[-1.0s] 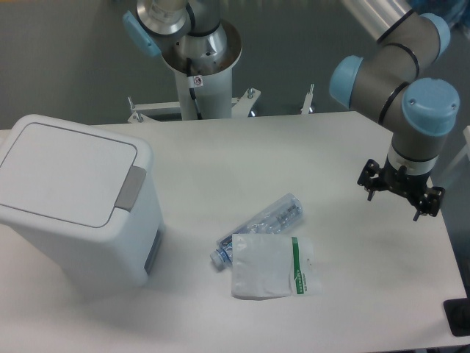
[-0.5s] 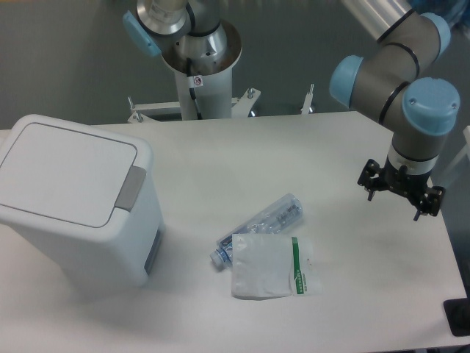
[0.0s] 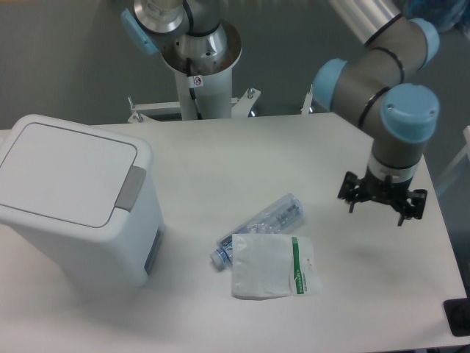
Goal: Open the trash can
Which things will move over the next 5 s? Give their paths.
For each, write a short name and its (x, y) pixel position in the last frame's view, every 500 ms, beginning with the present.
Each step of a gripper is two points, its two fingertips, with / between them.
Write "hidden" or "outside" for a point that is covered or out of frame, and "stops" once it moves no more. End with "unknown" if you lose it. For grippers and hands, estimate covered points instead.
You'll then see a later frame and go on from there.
gripper: (400, 221)/(356, 207) (364, 241)/(316, 238) (289, 242)/(238, 237) (213, 218)/(158, 202) (191, 202)/(136, 184) (197, 205)/(145, 190) (192, 207)/(141, 192) (189, 212)/(139, 197) (189, 212)/(138, 197) (190, 213)/(138, 197) (247, 212)/(193, 196)

